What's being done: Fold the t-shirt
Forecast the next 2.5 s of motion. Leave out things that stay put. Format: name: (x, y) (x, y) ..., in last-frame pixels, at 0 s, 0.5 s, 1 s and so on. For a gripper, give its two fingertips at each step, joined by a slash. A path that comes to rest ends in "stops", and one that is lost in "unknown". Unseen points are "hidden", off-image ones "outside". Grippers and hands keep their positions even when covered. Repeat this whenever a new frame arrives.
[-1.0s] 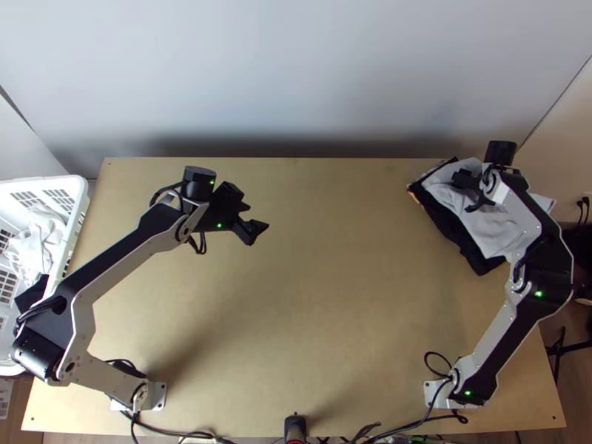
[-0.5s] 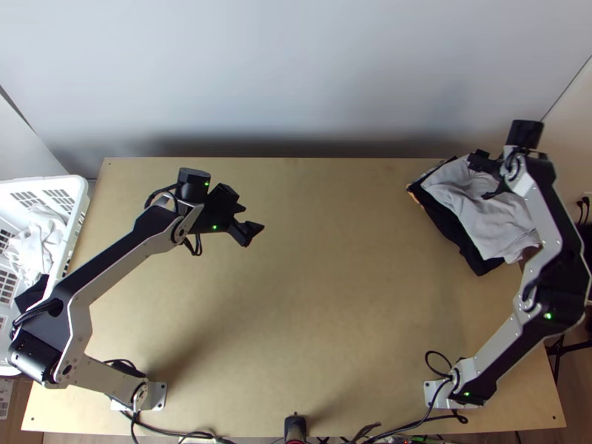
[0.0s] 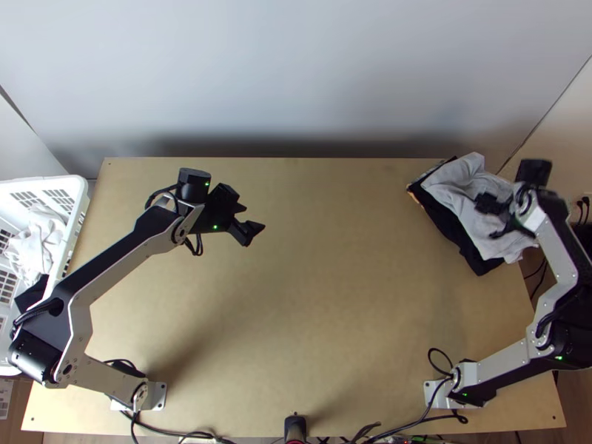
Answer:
robot's left gripper: (245, 211)/(265, 230) (242, 209)/(262, 228) (206, 198)/(234, 219) (145, 224)/(181, 236) (125, 254)/(160, 258) (128, 272)/(161, 273)
robot's right gripper: (485, 207)/(517, 223) (482, 213)/(512, 230) (459, 178)/(499, 186) (438, 201)/(482, 201) (449, 243)/(495, 241) (428, 267)/(468, 264)

